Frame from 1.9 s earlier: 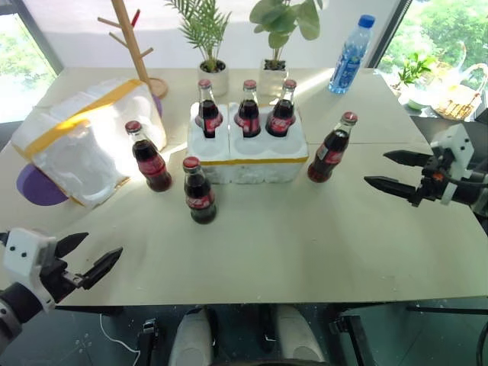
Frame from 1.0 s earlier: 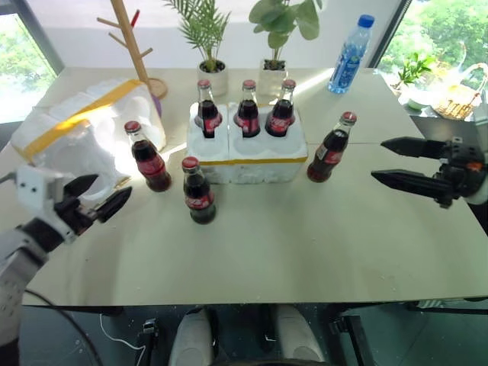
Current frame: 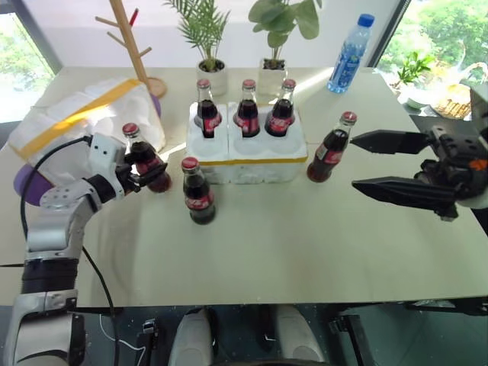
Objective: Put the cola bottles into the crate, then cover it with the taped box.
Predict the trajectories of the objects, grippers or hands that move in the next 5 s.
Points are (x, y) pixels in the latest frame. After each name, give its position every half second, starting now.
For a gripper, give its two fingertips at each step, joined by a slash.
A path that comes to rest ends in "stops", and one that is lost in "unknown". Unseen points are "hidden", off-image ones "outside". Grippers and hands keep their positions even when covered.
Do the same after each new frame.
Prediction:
glass cola bottle: (149, 160) (178, 132) (207, 103) (207, 131) (206, 140) stops
glass cola bottle: (199, 193) (199, 193) (199, 193) (199, 193) (199, 193) (199, 191) (198, 187) (236, 127) (246, 118) (247, 129) (249, 139)
left gripper: (143, 151)/(168, 163) (179, 125)/(197, 140) (216, 98)/(227, 116) (216, 121)/(225, 142) (165, 146)/(175, 175) (136, 170)/(146, 205) (141, 168)/(154, 204) (147, 160)/(161, 196) (166, 136)/(182, 170) (194, 133)/(209, 167) (227, 134)/(239, 170)
right gripper: (349, 141)/(352, 183) (344, 147)/(340, 186) (339, 153)/(329, 188) (325, 155)/(313, 189) (266, 165)/(254, 197) (217, 172)/(207, 201) (199, 175)/(190, 197) (235, 125)/(222, 141) (249, 116)/(233, 132) (281, 128)/(262, 146) (329, 148)/(305, 166)

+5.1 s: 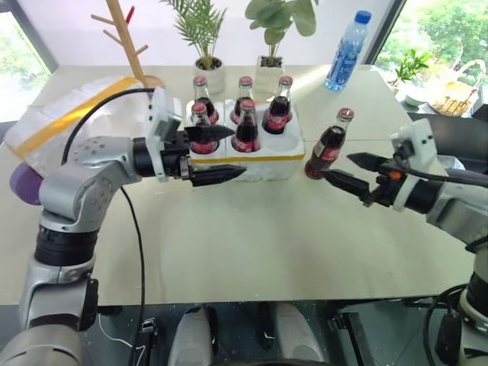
glass cola bottle: (330, 150) (330, 150) (334, 131) (340, 69) (291, 126) (286, 137) stops
yellow-taped foam box with purple handles: (89, 141) (89, 141) (89, 141) (89, 141) (89, 141) (89, 141) (89, 141) (89, 141) (89, 141) (98, 113) (140, 75)
left gripper: (235, 133)/(247, 169) (243, 132)/(254, 171) (239, 132)/(251, 170) (230, 130)/(243, 168) (223, 131)/(237, 167) (183, 136)/(200, 173) (47, 162)/(78, 199) (4, 169)/(26, 200) (44, 175)/(63, 198) (52, 153)/(60, 165) (85, 109)/(90, 117)
right gripper: (346, 156)/(319, 172) (350, 151)/(319, 158) (337, 122)/(312, 131) (331, 66)/(306, 76) (294, 120)/(269, 132) (306, 110)/(279, 125) (364, 70)/(342, 89) (335, 82)/(323, 113) (345, 88)/(330, 123) (352, 101)/(335, 133) (357, 111)/(338, 139)

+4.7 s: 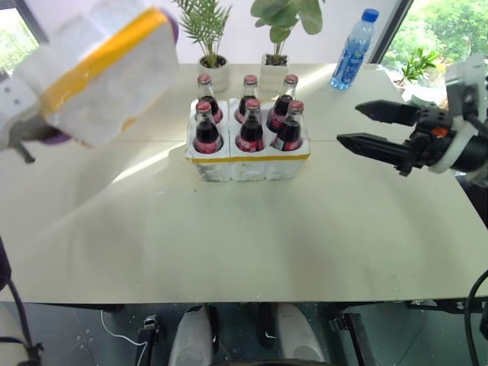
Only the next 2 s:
yellow-taped foam box with purple handles: (100, 73) (166, 77) (232, 80) (244, 98) (245, 108)
left gripper: (56, 124)/(63, 132) (104, 99)/(108, 108) (152, 74)/(154, 83) (163, 92)/(165, 112) (145, 133)/(157, 161)
right gripper: (355, 108)/(336, 137) (358, 113)/(338, 140) (362, 118)/(340, 143) (362, 115)/(339, 139) (364, 123)/(342, 146)

